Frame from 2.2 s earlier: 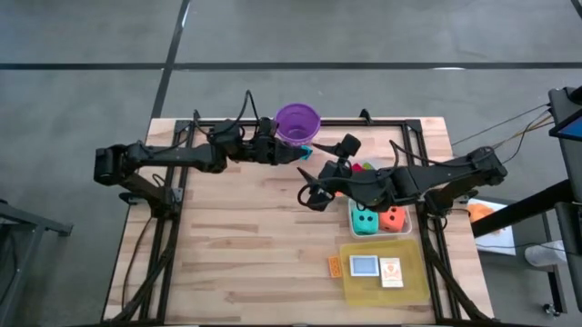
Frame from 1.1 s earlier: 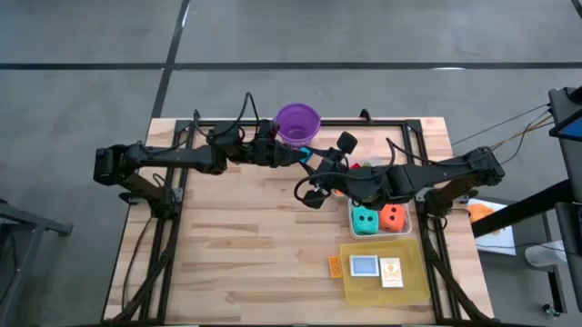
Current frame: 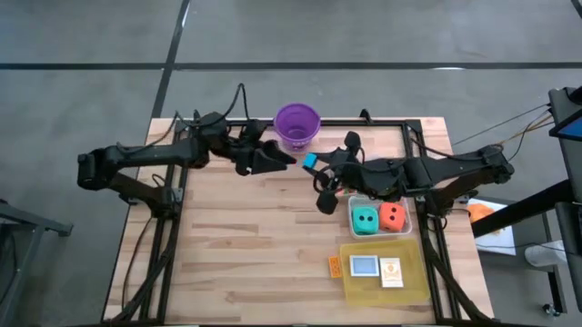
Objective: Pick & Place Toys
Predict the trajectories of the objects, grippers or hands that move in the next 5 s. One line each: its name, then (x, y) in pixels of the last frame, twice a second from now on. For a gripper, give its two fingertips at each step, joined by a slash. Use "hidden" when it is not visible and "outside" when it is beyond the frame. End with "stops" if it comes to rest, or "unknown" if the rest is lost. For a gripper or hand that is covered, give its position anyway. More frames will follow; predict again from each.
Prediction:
blue toy block: (310, 161) (326, 158) hidden hidden hidden hidden hidden hidden hidden hidden hidden
robot's left gripper: (297, 163)/(288, 168) (282, 177)/(284, 189) (280, 192)/(281, 207) (281, 195)/(282, 211) (280, 195)/(282, 212) (280, 195)/(282, 212) (279, 196)/(280, 213) (278, 196)/(280, 213) (278, 196)/(280, 213) (277, 203)/(277, 222) (268, 211)/(268, 231)
robot's right gripper: (304, 166)/(308, 157) (321, 162)/(325, 155) (334, 174)/(338, 169) (352, 181)/(357, 178) (353, 185)/(358, 182) (349, 183)/(354, 179) (348, 184)/(353, 180) (348, 185)/(353, 180) (344, 186)/(356, 177) (348, 190)/(359, 179) (344, 212)/(355, 199)

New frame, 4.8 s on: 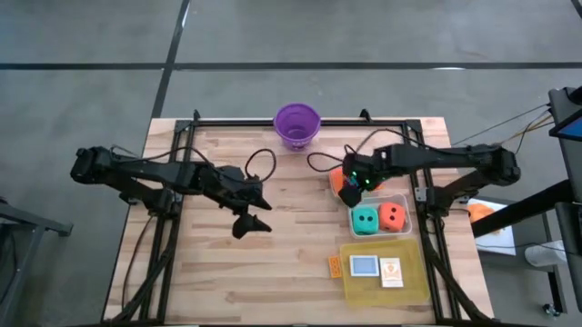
robot's left gripper: (272, 209)/(271, 229) (262, 213)/(260, 234) (238, 211)/(235, 231) (230, 211)/(229, 230) stops
robot's right gripper: (347, 194)/(359, 183) (341, 232)/(351, 216) (327, 263)/(326, 242) (328, 274)/(325, 253) (339, 273)/(334, 253) (340, 278)/(335, 258) (337, 279)/(332, 259) (328, 283)/(322, 263) (328, 286)/(322, 261) (332, 292)/(326, 268) (333, 282)/(326, 259)

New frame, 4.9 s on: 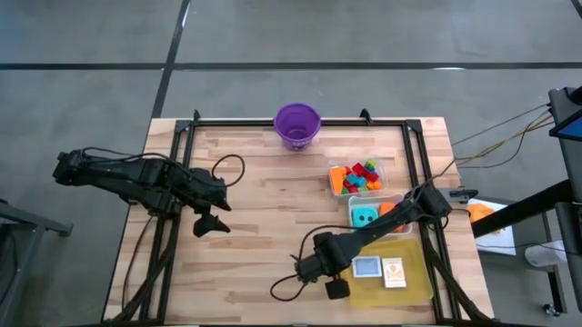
robot's left gripper: (230, 211)/(229, 230) (230, 211)/(229, 230) (230, 211)/(229, 230) (230, 211)/(229, 230) (230, 211)/(229, 230) (230, 211)/(229, 230) (230, 211)/(229, 230) (230, 211)/(229, 230) (231, 211)/(230, 230) (253, 193)/(252, 212) (254, 180)/(257, 198)
robot's right gripper: (331, 282)/(325, 258) (336, 278)/(330, 255) (337, 277)/(330, 254) (339, 276)/(332, 253) (338, 274)/(333, 255) (336, 274)/(331, 257) (329, 277)/(326, 259) (319, 258)/(320, 240) (323, 219)/(329, 203) (342, 184)/(354, 175) (358, 173)/(372, 167)

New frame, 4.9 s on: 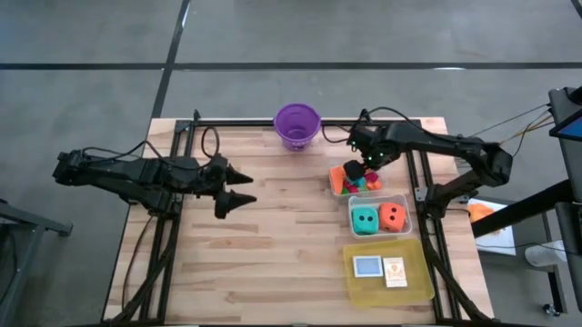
robot's left gripper: (254, 181)/(256, 199) (254, 179)/(257, 196) (254, 175)/(258, 191) (253, 175)/(258, 190) (253, 174)/(258, 189) (253, 174)/(258, 189) (253, 174)/(258, 188) (248, 173)/(249, 190) (238, 175)/(238, 176) (225, 180)/(225, 181) (228, 184)/(228, 185)
robot's right gripper: (357, 174)/(370, 168) (357, 178)/(369, 172) (355, 176)/(367, 170) (354, 177)/(368, 169) (353, 177)/(369, 169) (354, 177)/(369, 169) (352, 169)/(368, 160) (360, 169)/(372, 162) (366, 167)/(367, 166) (378, 177)/(378, 174) (376, 189)/(375, 182)

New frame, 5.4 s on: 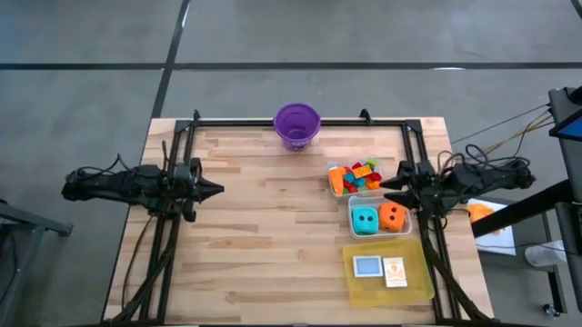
robot's left gripper: (225, 188)/(225, 189) (225, 192)/(225, 193) (229, 205)/(229, 206) (233, 209)/(233, 210) stops
robot's right gripper: (380, 196)/(377, 187) (388, 202)/(383, 191) (388, 213)/(381, 201) (381, 222)/(374, 210) (377, 226)/(371, 215) stops

